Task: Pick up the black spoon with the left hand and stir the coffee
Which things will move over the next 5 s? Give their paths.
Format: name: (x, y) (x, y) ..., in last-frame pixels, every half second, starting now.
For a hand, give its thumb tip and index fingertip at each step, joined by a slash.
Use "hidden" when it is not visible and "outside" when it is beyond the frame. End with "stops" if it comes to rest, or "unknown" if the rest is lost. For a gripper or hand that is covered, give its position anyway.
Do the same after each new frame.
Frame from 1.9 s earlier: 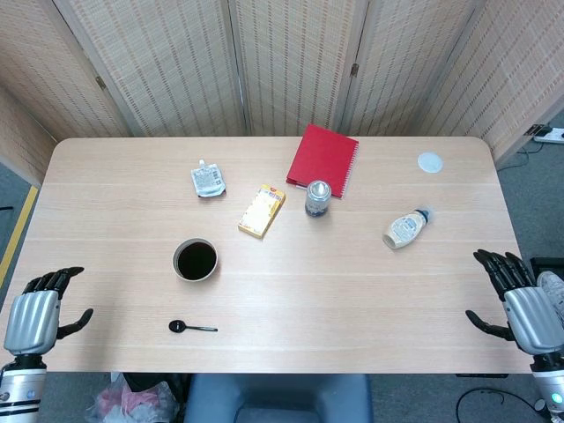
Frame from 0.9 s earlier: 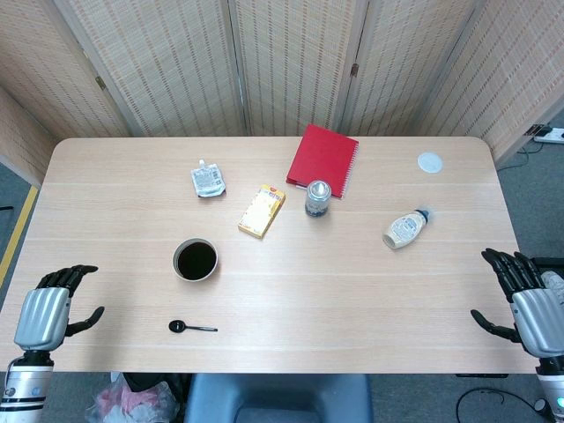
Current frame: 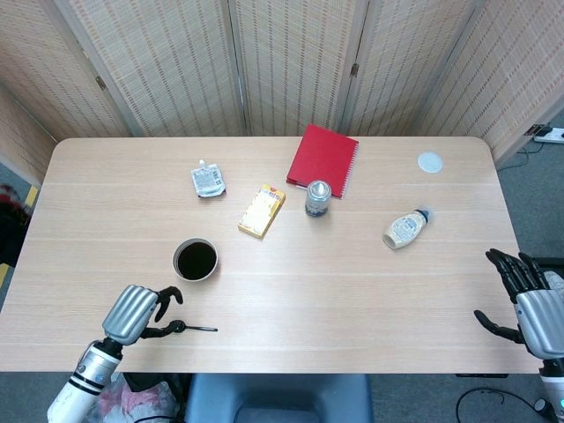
black spoon: (191, 328) (191, 328) (191, 328) (191, 328) (191, 328) (191, 328) (191, 328) (192, 328) (191, 326) (188, 325) (187, 317)
left hand: (175, 328)/(181, 303) (197, 334)/(201, 315) (197, 337)/(202, 321) (200, 335)/(205, 323) (200, 332)/(204, 324) (202, 331)/(204, 326) (202, 331)/(204, 327) (201, 332)/(203, 328) (198, 331)/(201, 327) (196, 331)/(198, 326) (196, 322)/(198, 318)

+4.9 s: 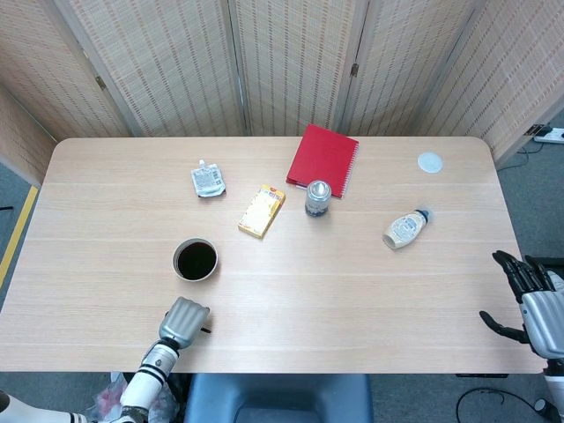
black spoon: (187, 323) (187, 296) (193, 274) (201, 262) (193, 259) (198, 263) (197, 256) (198, 259) (201, 258) (195, 258) (203, 263)
left hand: (196, 328)/(198, 323) (198, 300)/(198, 294) (204, 275)/(203, 269) (210, 261)/(209, 255) (203, 257)/(201, 252) (208, 261)/(206, 256) (206, 254)/(206, 249) (207, 257)/(206, 251) (211, 256)/(210, 250) (204, 256)/(203, 251) (212, 262)/(212, 256)

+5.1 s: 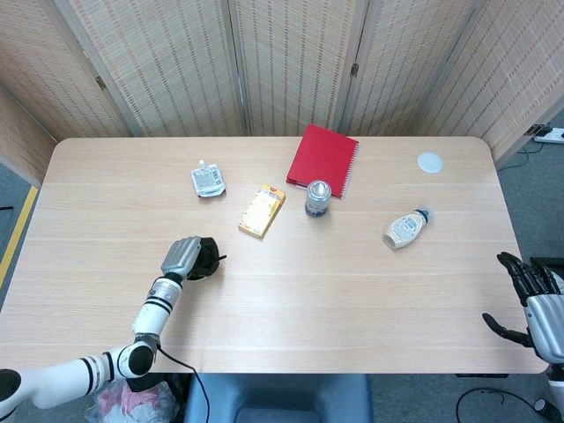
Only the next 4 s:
black spoon: (205, 263) (197, 254) (193, 262) (203, 256) (194, 263) (204, 261) (195, 262) (204, 263) (199, 258)
left hand: (215, 263)/(215, 256) (207, 251)/(207, 246) (204, 261)/(202, 255) (212, 255)/(212, 249) (204, 263)/(203, 257) (214, 259)/(214, 254) (205, 261)/(204, 255) (214, 262)/(214, 256) (209, 256)/(208, 250)

